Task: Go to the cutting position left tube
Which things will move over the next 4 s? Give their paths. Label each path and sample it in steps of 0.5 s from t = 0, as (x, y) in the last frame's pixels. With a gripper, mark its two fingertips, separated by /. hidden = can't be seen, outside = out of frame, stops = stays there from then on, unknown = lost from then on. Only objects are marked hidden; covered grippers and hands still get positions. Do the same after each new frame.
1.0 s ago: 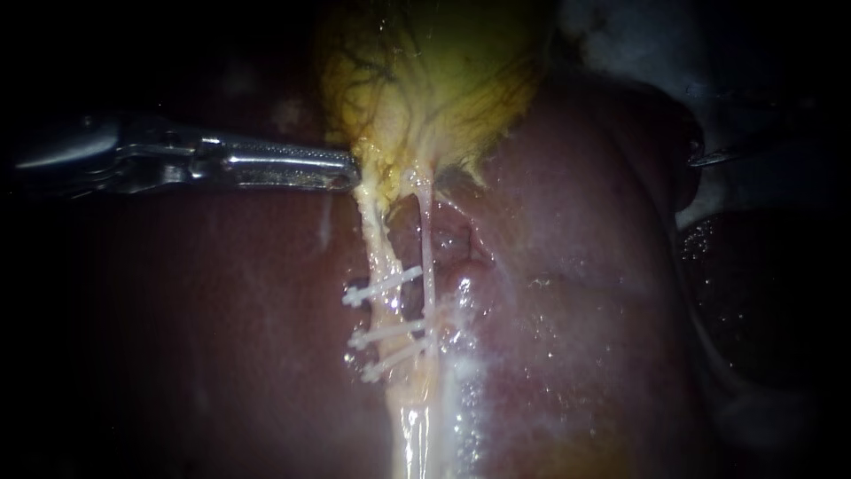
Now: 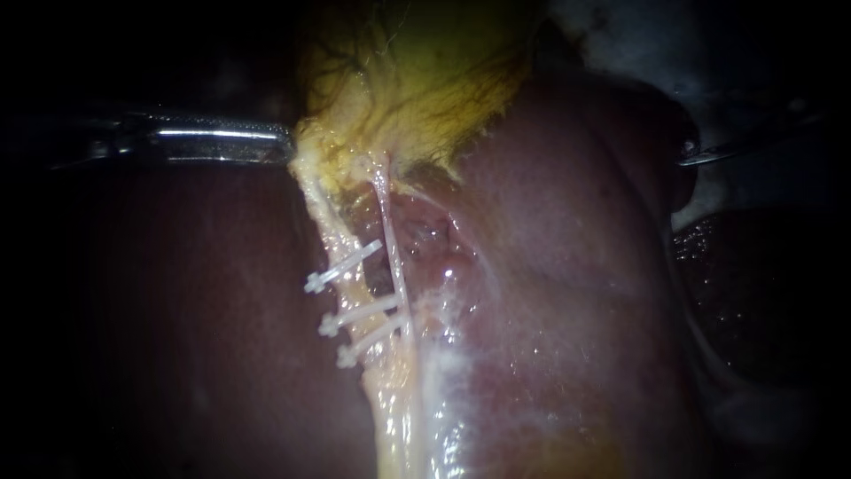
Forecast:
right gripper: (683, 102)/(677, 164) (590, 150)/(594, 216) (497, 198)/(511, 269) (408, 236)/(425, 307) (383, 266)/(395, 331) (378, 277)/(390, 335) (364, 282)/(375, 337) (324, 288)/(333, 340) (281, 300)/(304, 346)

